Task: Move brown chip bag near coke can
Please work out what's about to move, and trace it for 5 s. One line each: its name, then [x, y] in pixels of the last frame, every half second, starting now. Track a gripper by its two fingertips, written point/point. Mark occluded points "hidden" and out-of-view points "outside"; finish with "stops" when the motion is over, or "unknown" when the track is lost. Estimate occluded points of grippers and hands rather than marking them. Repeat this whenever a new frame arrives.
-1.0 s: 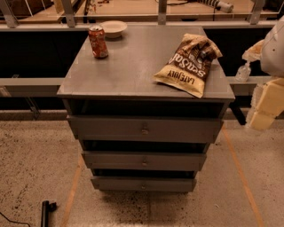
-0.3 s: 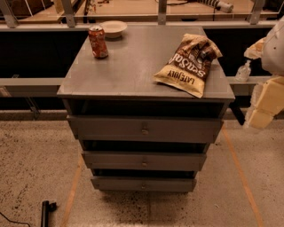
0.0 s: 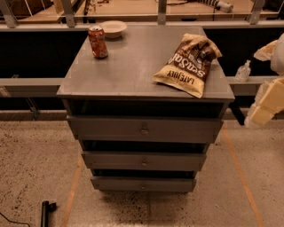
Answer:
brown chip bag: [189, 65] [189, 65] [189, 65] [189, 65] [189, 65] [188, 65] [187, 64] [178, 61] [175, 59] [164, 56] [141, 52]
robot gripper: [247, 124]/[255, 55] [217, 101]/[241, 52] [206, 89]/[237, 48] [197, 86]/[232, 48] [182, 87]/[216, 52] [169, 87]/[200, 56] [162, 85]/[189, 58] [158, 80]/[179, 61] [159, 76]/[173, 66] [148, 72]/[160, 62] [129, 64]/[140, 54]

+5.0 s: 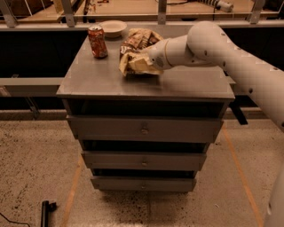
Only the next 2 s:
brown chip bag: [141, 52] [122, 52] [115, 51] [116, 51] [118, 55]
robot gripper: [129, 64]/[140, 54] [112, 62]/[123, 50] [106, 60]/[117, 49] [105, 59]/[118, 45] [105, 64]/[126, 40]

